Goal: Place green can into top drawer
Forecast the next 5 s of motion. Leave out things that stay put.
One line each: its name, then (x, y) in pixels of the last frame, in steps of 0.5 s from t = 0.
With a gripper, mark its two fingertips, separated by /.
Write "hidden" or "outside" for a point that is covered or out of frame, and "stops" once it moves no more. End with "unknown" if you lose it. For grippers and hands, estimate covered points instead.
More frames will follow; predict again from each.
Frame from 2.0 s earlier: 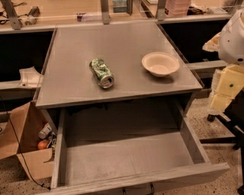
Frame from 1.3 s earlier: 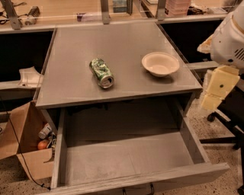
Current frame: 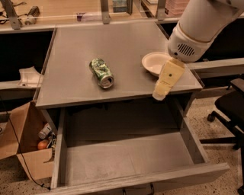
robot gripper with yellow fingers: (158, 97)/(169, 46) (156, 97)/(168, 47) (133, 80)/(148, 34) (130, 79)/(146, 34) (122, 77)/(138, 34) (114, 76)/(131, 35) (106, 76)/(124, 36) (103, 80)/(121, 42) (102, 81)/(121, 44) (95, 78)/(115, 43) (91, 78)/(112, 44)

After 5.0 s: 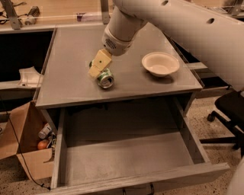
robot gripper with yellow fingers: (91, 78)/(112, 44) (87, 82)/(109, 51) (84, 79)/(108, 50) (84, 80)/(108, 51) (84, 83)/(108, 56) (88, 83)/(106, 60) (92, 82)/(102, 65) (93, 81)/(102, 65) (93, 81)/(102, 66) (95, 78)/(103, 63) (99, 78)/(107, 61)

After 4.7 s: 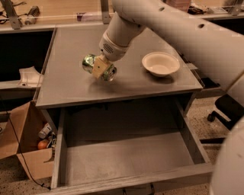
green can: (100, 67) (104, 69) (108, 74) (112, 80) (115, 83) (118, 94) (121, 104) (121, 108) (121, 117) (120, 125) (117, 133)
robot gripper with yellow fingers: (95, 77)/(103, 61) (100, 79)/(108, 62) (104, 85)/(112, 66) (108, 92)/(116, 72) (111, 96)/(119, 75) (113, 106)/(121, 85) (116, 117)/(124, 96) (116, 120)/(125, 99) (116, 129)/(125, 109) (114, 137)/(124, 117) (112, 145)/(121, 125)

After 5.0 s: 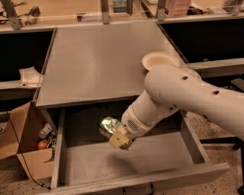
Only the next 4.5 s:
green can: (117, 133) (116, 136) (116, 140) (116, 144) (116, 145) (117, 148) (116, 148) (115, 149) (114, 150) (113, 151)
robot gripper with yellow fingers: (112, 145)/(121, 125) (112, 147)/(121, 129) (112, 151)/(120, 133) (112, 154)/(120, 136) (111, 155)/(120, 138) (112, 156)/(120, 140) (111, 156)/(120, 141) (110, 157)/(120, 141) (109, 158)/(120, 141) (108, 159)/(121, 140)

